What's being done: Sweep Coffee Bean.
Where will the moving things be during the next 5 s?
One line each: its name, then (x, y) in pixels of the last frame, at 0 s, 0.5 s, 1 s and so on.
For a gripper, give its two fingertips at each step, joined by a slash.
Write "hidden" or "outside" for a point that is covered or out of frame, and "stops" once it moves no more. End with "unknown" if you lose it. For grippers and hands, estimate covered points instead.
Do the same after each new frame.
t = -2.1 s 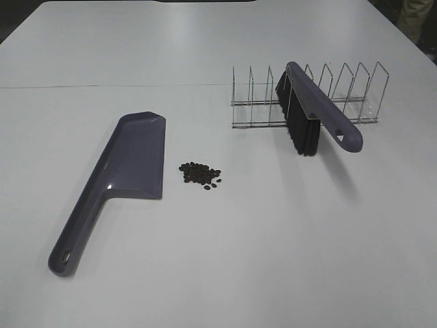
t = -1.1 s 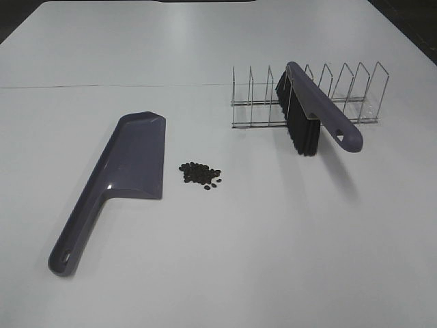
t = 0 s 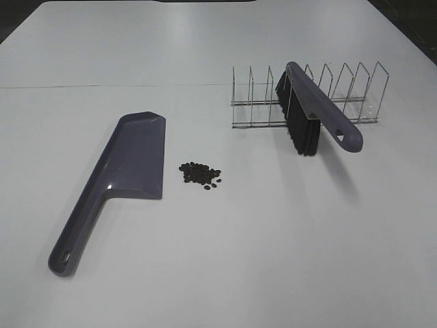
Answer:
left gripper: outside outside outside outside outside outside (5, 190)/(61, 196) (38, 204)/(106, 209) (57, 208)/(113, 212) (71, 208)/(112, 211) (79, 207)/(104, 211)

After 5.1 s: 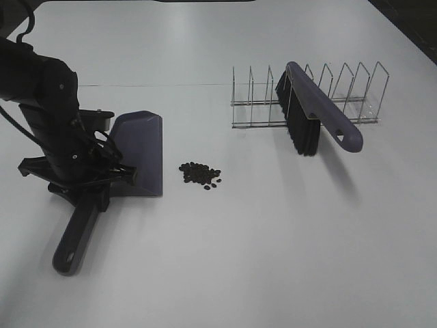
dark purple dustpan: (116, 179) (110, 188) (110, 198) (111, 207) stops
left gripper: (80, 207)/(103, 211) (70, 216)/(94, 221) (70, 227)/(95, 231) (70, 237)/(95, 241) stops
right gripper: outside outside outside outside outside (351, 99)/(425, 99) (315, 104)/(375, 103) (281, 109)/(329, 107) (282, 115)/(326, 113) (288, 120)/(322, 116) (295, 118)/(323, 114)

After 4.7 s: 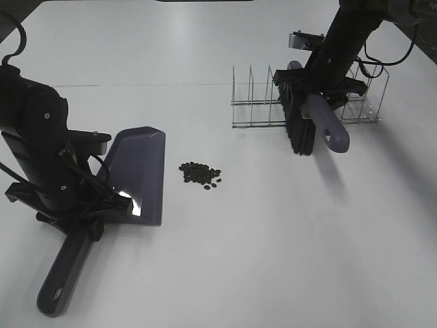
purple brush with black bristles: (309, 110) (313, 108) (321, 102) (318, 108) (306, 136) (283, 161) (234, 174) (177, 174) (154, 163) (185, 136) (216, 110)
pile of coffee beans: (200, 174) (200, 174) (200, 174) (200, 174) (200, 174) (200, 174) (200, 174) hidden hidden hidden (108, 193)
left gripper: (71, 235)/(97, 241) (71, 235)/(97, 240) (68, 234)/(94, 239) (63, 236)/(89, 242) stops
right gripper: (292, 120)/(320, 116) (298, 117)/(324, 112) (305, 113)/(332, 107) (301, 123)/(329, 114) (288, 149)/(313, 138) (267, 172)/(289, 161) (222, 185)/(246, 177) (163, 182)/(189, 179) (140, 171)/(167, 170) (170, 146)/(197, 142) (200, 121)/(228, 115)

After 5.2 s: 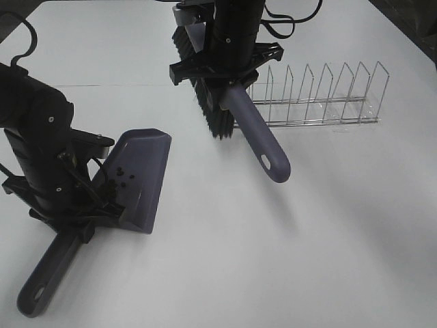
dark purple dustpan: (105, 208) (105, 209) (107, 210) (108, 211) (109, 213) (110, 214) (110, 214) (110, 214) (110, 214) (115, 207) (123, 197)
purple brush with black bristles: (229, 99) (285, 122) (348, 145) (352, 141) (340, 138) (328, 135) (321, 129) (313, 124) stops
pile of coffee beans: (108, 193) (108, 193) (108, 193) (108, 195) (108, 197) (109, 199) (109, 199) (109, 199) (108, 200) (112, 195) (119, 189)
left gripper: (60, 236)/(86, 243) (60, 236)/(87, 243) (62, 237)/(88, 244) (64, 240)/(90, 247) (65, 243)/(92, 249) (66, 245)/(94, 251) (66, 245)/(94, 251) (66, 245)/(94, 251) (66, 246)/(94, 252) (72, 238)/(100, 244) (78, 225)/(109, 231)
right gripper: (212, 111)/(240, 105) (267, 136)/(296, 127) (329, 162)/(357, 151) (334, 156)/(362, 147) (323, 153)/(350, 145) (312, 149)/(339, 141) (299, 140)/(333, 135) (286, 131)/(327, 128) (281, 115)/(322, 113) (288, 80)/(326, 80) (300, 50)/(342, 55)

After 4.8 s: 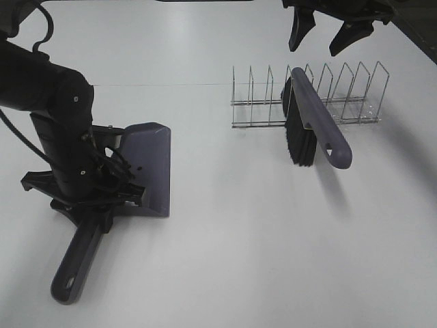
dark purple dustpan: (122, 198) (126, 194) (129, 192) stops
left gripper: (80, 228)/(106, 233) (75, 222)/(113, 229) (60, 193)/(106, 198) (0, 127)/(46, 128) (0, 81)/(0, 82) outside outside outside outside outside outside
right gripper: (292, 51)/(333, 55) (312, 48)/(357, 53) (337, 60)/(388, 65) (379, 97)/(433, 102) (412, 131)/(436, 135) outside outside outside outside outside outside

